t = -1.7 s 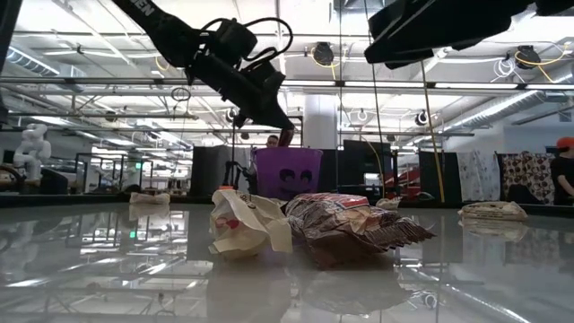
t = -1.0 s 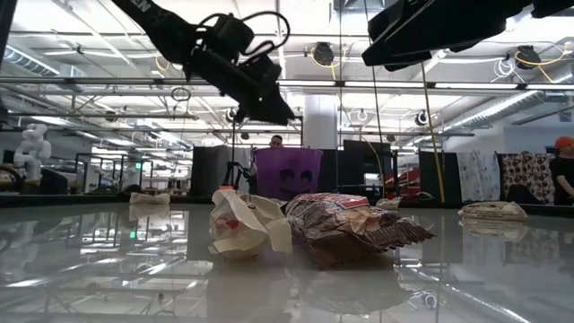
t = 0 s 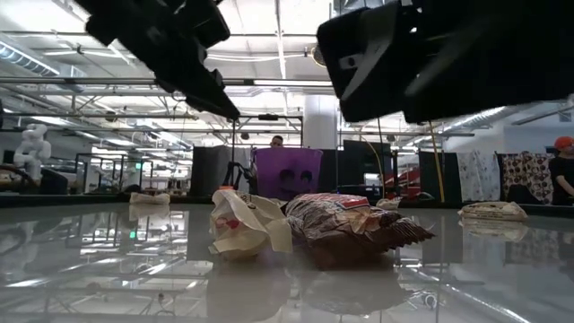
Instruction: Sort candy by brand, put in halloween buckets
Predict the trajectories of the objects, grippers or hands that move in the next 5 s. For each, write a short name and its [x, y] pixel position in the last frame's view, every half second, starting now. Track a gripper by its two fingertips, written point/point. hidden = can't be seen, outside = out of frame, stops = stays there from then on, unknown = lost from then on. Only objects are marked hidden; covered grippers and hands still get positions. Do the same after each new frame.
brown and red wrapped candy bar: [348, 226] [348, 226] [348, 233] [348, 230] [348, 227] [348, 225] [348, 224] [345, 229] [340, 225] [303, 139] [285, 101]
robot's left gripper: [237, 115]/[228, 106] [241, 102]/[234, 95] [242, 102]/[234, 96] [241, 103]/[234, 96] [240, 104]/[233, 98] [238, 107]/[230, 101] [237, 109]/[229, 103] [237, 109]/[229, 103] [237, 109]/[229, 103] [232, 117]/[224, 111] [220, 132]/[211, 129]
robot's right gripper: [401, 108]/[348, 110] [407, 189]/[302, 153] [423, 215]/[335, 187] [383, 224]/[379, 223] [371, 104]/[371, 104] [404, 145]/[386, 148] [467, 135]/[400, 194] [454, 245]/[378, 261] [408, 258]/[391, 261] [351, 128]/[350, 129] [278, 73]/[278, 73]

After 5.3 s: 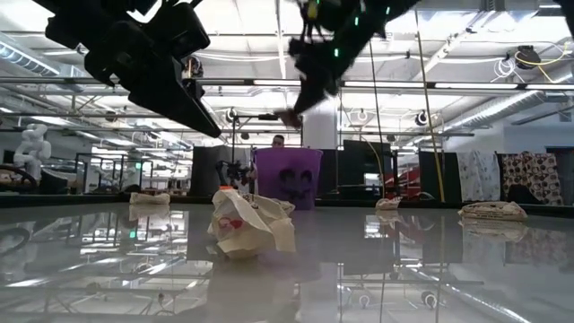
cream wrapped candy bar: [262, 206] [262, 206] [262, 206] [262, 206] [262, 206] [262, 205] [265, 199] [220, 127] hidden hidden hidden
robot's left gripper: [219, 134]/[209, 130] [219, 134]/[210, 131] [218, 135]/[209, 132] [237, 154]/[231, 152] [277, 168]/[283, 163] [272, 204]/[282, 202] [273, 205]/[277, 205] [263, 138]/[263, 138] outside outside outside
robot's right gripper: [291, 114]/[291, 114] [292, 134]/[292, 134] [295, 125]/[299, 127] [348, 86]/[346, 96] [400, 112]/[386, 124] [410, 108]/[393, 119] [409, 106]/[392, 117] [408, 105]/[391, 116] [409, 108]/[389, 115] [400, 94]/[381, 104] [401, 94]/[382, 104]

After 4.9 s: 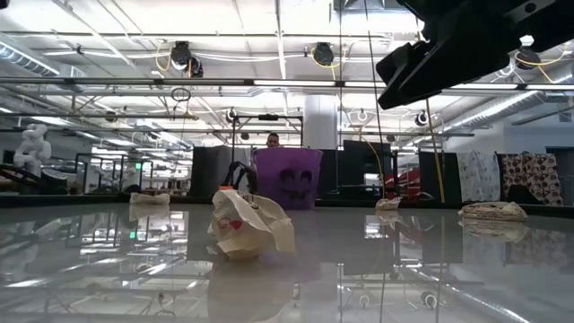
cream wrapped candy bar: [493, 211] [493, 211] [493, 211] [493, 211] [493, 211] [493, 211] [492, 211] [491, 212] [494, 212] [467, 206] [396, 125]
robot's left gripper: outside outside outside [131, 64]/[118, 50] [274, 133]/[270, 134] [291, 129]/[289, 126] [290, 128]/[288, 124] [290, 130]/[288, 126] [289, 130]/[286, 127] [290, 128]/[288, 124] [331, 107]/[330, 104]
robot's right gripper: [401, 94]/[382, 104] [401, 95]/[382, 104] [401, 95]/[382, 104] [400, 95]/[381, 104] [438, 146]/[435, 148] [489, 191]/[489, 190] [502, 213]/[503, 212] [479, 196]/[480, 197] [498, 208]/[498, 209] [488, 207]/[488, 207] [398, 122]/[398, 122]

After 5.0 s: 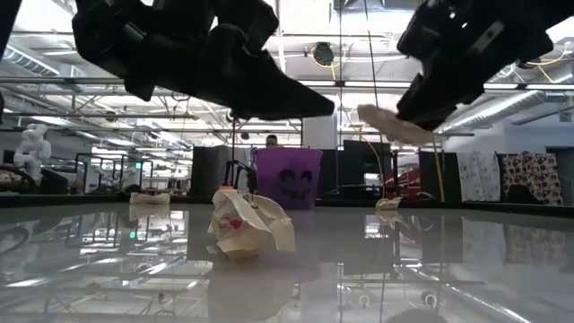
cream wrapped candy bar: [396, 125] [386, 135] [378, 121] [378, 117] [377, 117] [370, 115] [293, 84] hidden hidden hidden hidden
robot's left gripper: [331, 107]/[330, 104] [345, 69]/[343, 71] [344, 90]/[346, 96] [344, 97]/[347, 98] [346, 95]/[346, 95] [346, 96]/[346, 96] [307, 76]/[307, 76] outside outside outside outside
robot's right gripper: [398, 122]/[398, 122] [390, 131]/[390, 131] [382, 118]/[382, 118] [379, 112]/[378, 112] [378, 112]/[378, 113] [373, 115]/[373, 115] stops

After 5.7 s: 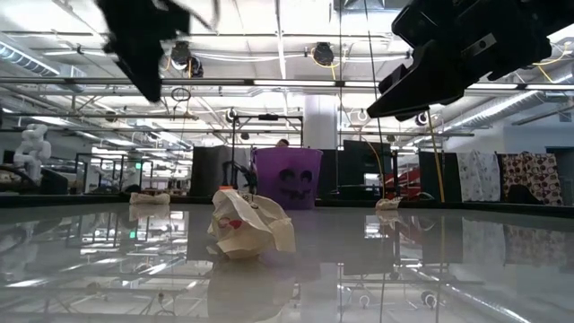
cream wrapped candy bar: [150, 198] [150, 198] [150, 198] [150, 198] [150, 198] [150, 198] [150, 198] [150, 198] [150, 199] [149, 185] [130, 127]
robot's left gripper: [153, 100]/[156, 101] [167, 156]/[171, 158] [170, 176]/[177, 183] [167, 183]/[176, 192] [159, 184]/[167, 192] [142, 180]/[148, 188] [132, 183]/[135, 193] [131, 194]/[133, 204] [131, 196]/[132, 203] [128, 193]/[129, 193] [120, 137]/[120, 136]
robot's right gripper: [375, 110]/[370, 113] [380, 119]/[374, 122] [381, 137]/[376, 138] stops

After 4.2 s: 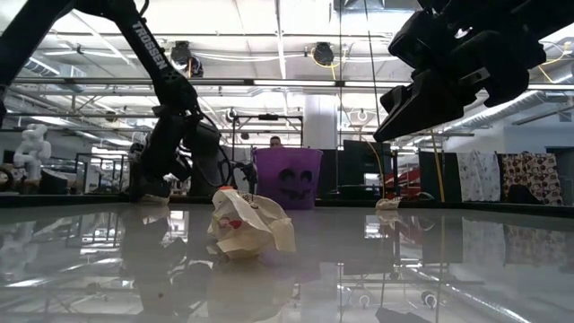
cream wrapped candy bar: [150, 199] [149, 175] [117, 94] [3, 27] hidden hidden hidden hidden hidden hidden hidden
robot's left gripper: [132, 199]/[132, 201] [128, 177]/[128, 177] [85, 98]/[85, 98] outside outside outside outside outside [298, 41]/[287, 39] [320, 60]/[309, 57] [319, 61]/[309, 57]
robot's right gripper: [380, 138]/[376, 139] [380, 138]/[376, 139] [380, 138]/[376, 140] [379, 136]/[375, 138] [379, 136]/[375, 138] [379, 135]/[375, 138] [376, 130]/[373, 134] [484, 142]/[481, 148] outside outside outside

